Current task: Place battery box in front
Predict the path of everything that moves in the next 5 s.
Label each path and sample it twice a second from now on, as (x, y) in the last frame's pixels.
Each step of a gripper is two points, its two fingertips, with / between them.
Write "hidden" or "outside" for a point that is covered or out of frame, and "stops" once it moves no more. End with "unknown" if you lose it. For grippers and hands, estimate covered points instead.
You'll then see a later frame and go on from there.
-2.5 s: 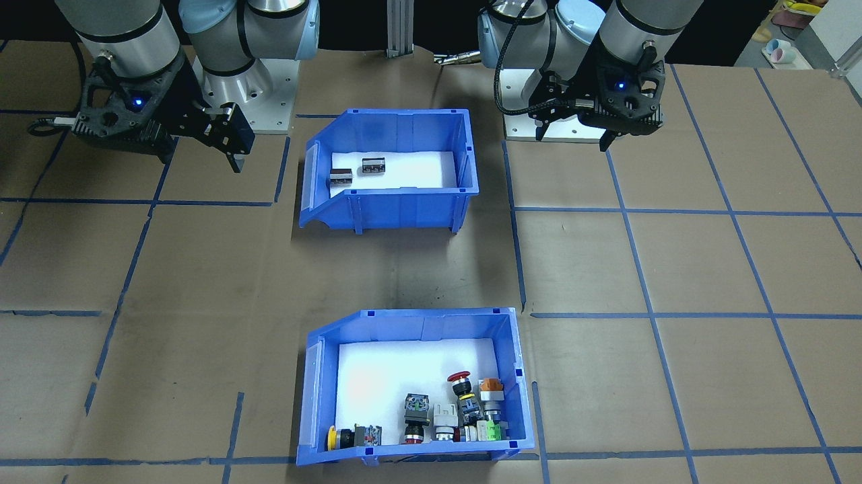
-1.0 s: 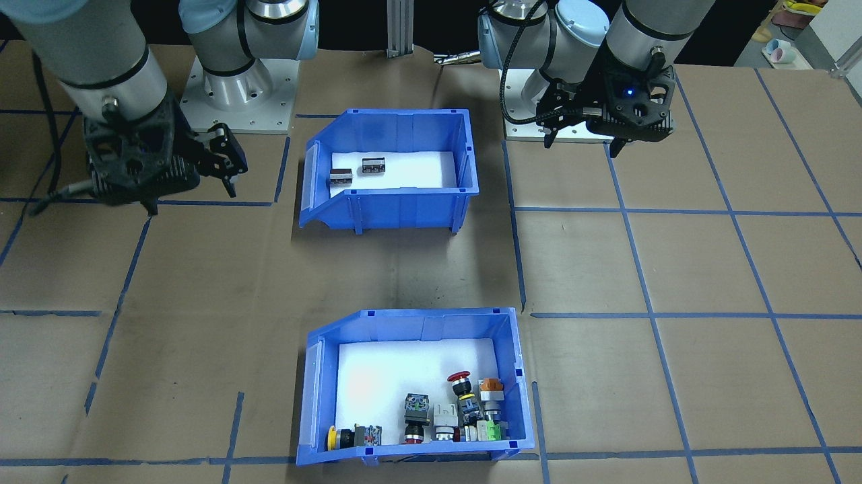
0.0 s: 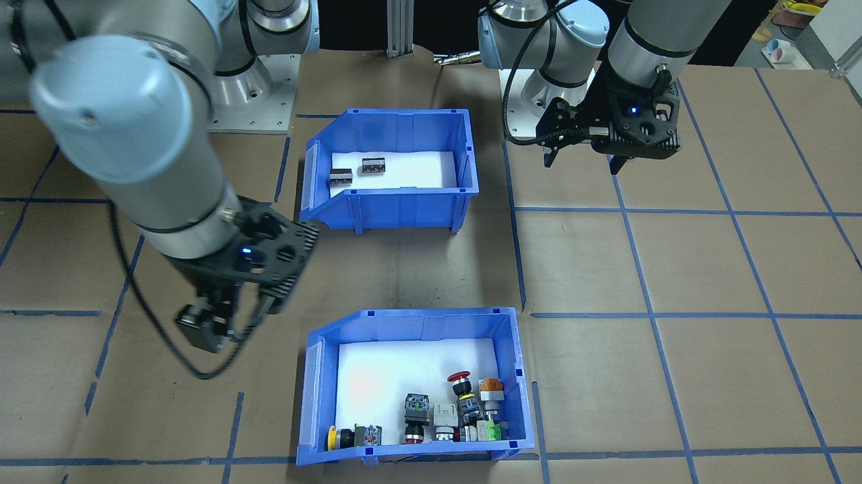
blue bin with push buttons: (415, 386) (415, 386) (415, 386) (415, 386) (415, 386) (415, 385) (415, 384) (415, 380) (347, 391) (271, 405) (195, 419)
left gripper: (206, 347)/(249, 320) (254, 350)/(284, 327) (302, 353)/(319, 335) (388, 342)/(396, 324) (442, 333)/(444, 317) (445, 333)/(446, 320) (448, 332)/(448, 323) (451, 331)/(451, 320) (379, 347)/(380, 335) (299, 365)/(301, 351) (218, 382)/(221, 368)
right gripper: (548, 167)/(614, 173) (547, 159)/(606, 153) (546, 151)/(598, 132) (513, 122)/(554, 101) (477, 104)/(506, 85) (446, 106)/(463, 88) (414, 108)/(420, 91) (409, 110)/(413, 97) (407, 119)/(410, 108) (406, 129)/(408, 119) (404, 139)/(406, 130)

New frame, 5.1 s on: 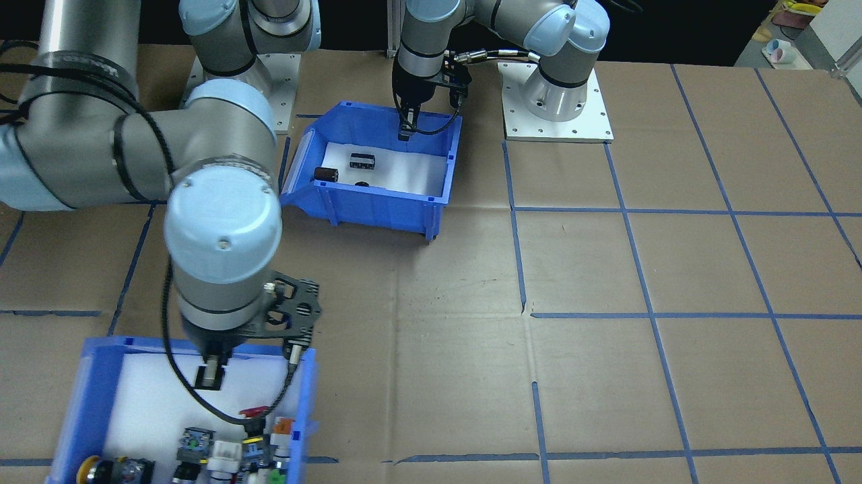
blue bin with batteries: (374, 168) (400, 200) (424, 236) (415, 308) (407, 369) (401, 384) (395, 398) stops
blue bin with push buttons: (186, 421) (128, 372) (76, 325) (88, 300) (102, 277) (123, 260) (143, 243) (187, 229) (243, 220) (301, 213) (351, 208)
left gripper: (209, 384)/(211, 370) (132, 326)/(136, 314) (64, 271)/(68, 261) (83, 246)/(86, 238) (102, 223)/(105, 215) (125, 207)/(127, 200) (147, 191)/(150, 185) (194, 177)/(196, 171) (255, 169)/(257, 162) (318, 164)/(321, 157) (373, 162)/(375, 155)
right gripper: (404, 140)/(405, 132) (429, 166)/(431, 158) (451, 196)/(454, 188) (447, 262)/(450, 252) (443, 319)/(445, 308) (432, 337)/(435, 326) (422, 355)/(425, 344) (429, 353)/(433, 337) (445, 290)/(465, 278) (462, 194)/(508, 191) (483, 112)/(550, 118)

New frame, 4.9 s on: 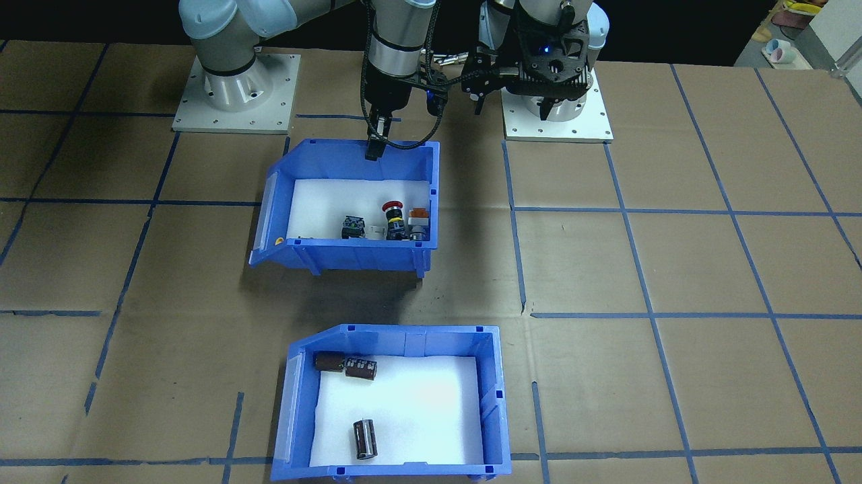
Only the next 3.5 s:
blue bin with push buttons: (350, 207) (358, 216) (362, 222) stops
left gripper: (372, 160)/(374, 153) (378, 170)/(381, 163) (382, 176)/(386, 166) (381, 177)/(387, 158) (317, 173)/(342, 149) (230, 167)/(280, 142) (177, 159)/(246, 151) (147, 155)/(226, 156)
right gripper: (477, 113)/(544, 118) (515, 108)/(581, 115) (544, 107)/(609, 114) (555, 112)/(623, 116) (555, 115)/(623, 120) stops

